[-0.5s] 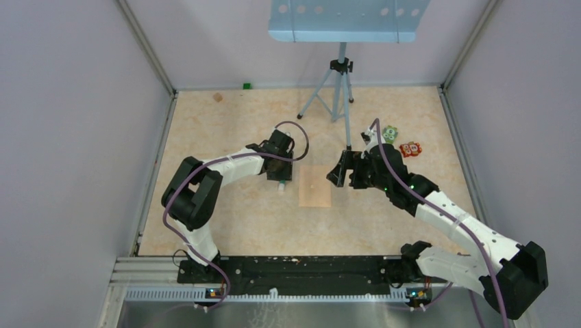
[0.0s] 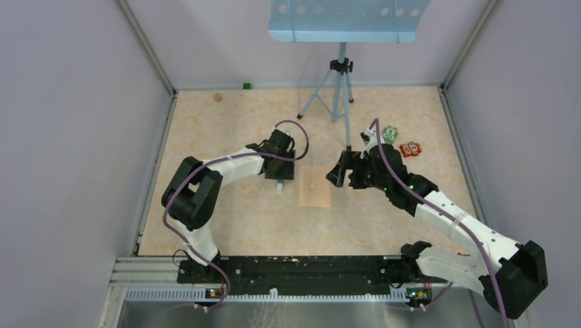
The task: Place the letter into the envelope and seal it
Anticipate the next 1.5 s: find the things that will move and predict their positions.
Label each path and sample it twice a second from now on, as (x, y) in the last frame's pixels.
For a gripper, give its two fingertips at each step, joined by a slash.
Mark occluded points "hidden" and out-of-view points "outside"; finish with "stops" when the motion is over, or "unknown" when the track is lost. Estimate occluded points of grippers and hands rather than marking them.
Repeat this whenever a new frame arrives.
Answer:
robot's left gripper: (278, 178)/(292, 178) (276, 177)/(292, 178) (275, 154)/(299, 155) (262, 128)/(287, 130)
robot's right gripper: (328, 175)/(348, 175) (328, 175)/(348, 175) (328, 170)/(349, 170) (343, 142)/(365, 141)

